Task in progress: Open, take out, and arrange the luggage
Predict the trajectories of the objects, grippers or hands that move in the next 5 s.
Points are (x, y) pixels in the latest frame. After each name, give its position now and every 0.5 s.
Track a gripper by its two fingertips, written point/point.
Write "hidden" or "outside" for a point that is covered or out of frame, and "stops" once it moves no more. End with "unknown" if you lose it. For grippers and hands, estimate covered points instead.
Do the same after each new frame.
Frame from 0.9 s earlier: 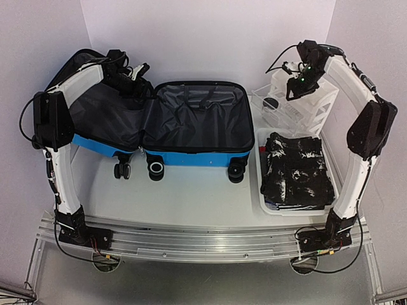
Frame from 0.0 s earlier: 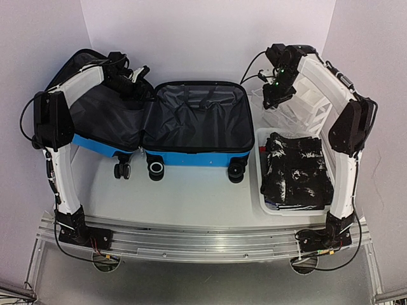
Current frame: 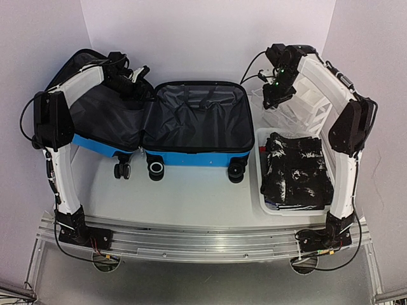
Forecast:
white drawer organizer: (303, 103) (303, 104) (302, 104) (302, 104) (307, 101) (310, 99) stops
clear plastic drawer: (280, 111) (280, 110) (279, 110) (279, 111) (284, 111) (290, 109) (298, 107) (303, 107) stops
clear plastic drawer: (297, 100) (296, 100) (296, 100) (296, 100) (301, 97) (305, 95) (307, 94) (300, 96) (296, 97) (295, 97) (302, 96)
right gripper: (266, 109)/(264, 106) (272, 112)/(263, 101) (273, 107)/(266, 99) (262, 106)/(259, 102) (261, 109)/(258, 106) (267, 107)/(264, 104) (276, 105)/(274, 102) (278, 100)/(275, 97) (282, 99)/(277, 93) (286, 97)/(280, 91) (293, 95)/(287, 89)

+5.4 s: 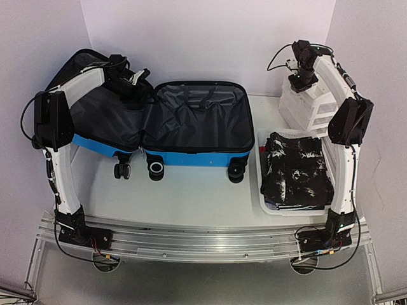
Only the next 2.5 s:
left gripper: (156, 103)/(156, 100) (156, 103)/(156, 100) (155, 100)/(156, 98) (143, 101)/(144, 99) (114, 119)/(114, 117) (104, 118)/(104, 115)
right gripper: (297, 93)/(292, 88) (295, 92)/(290, 87) (281, 89)/(279, 86) (267, 96)/(266, 93) (284, 121)/(284, 118) (288, 135)/(288, 132)

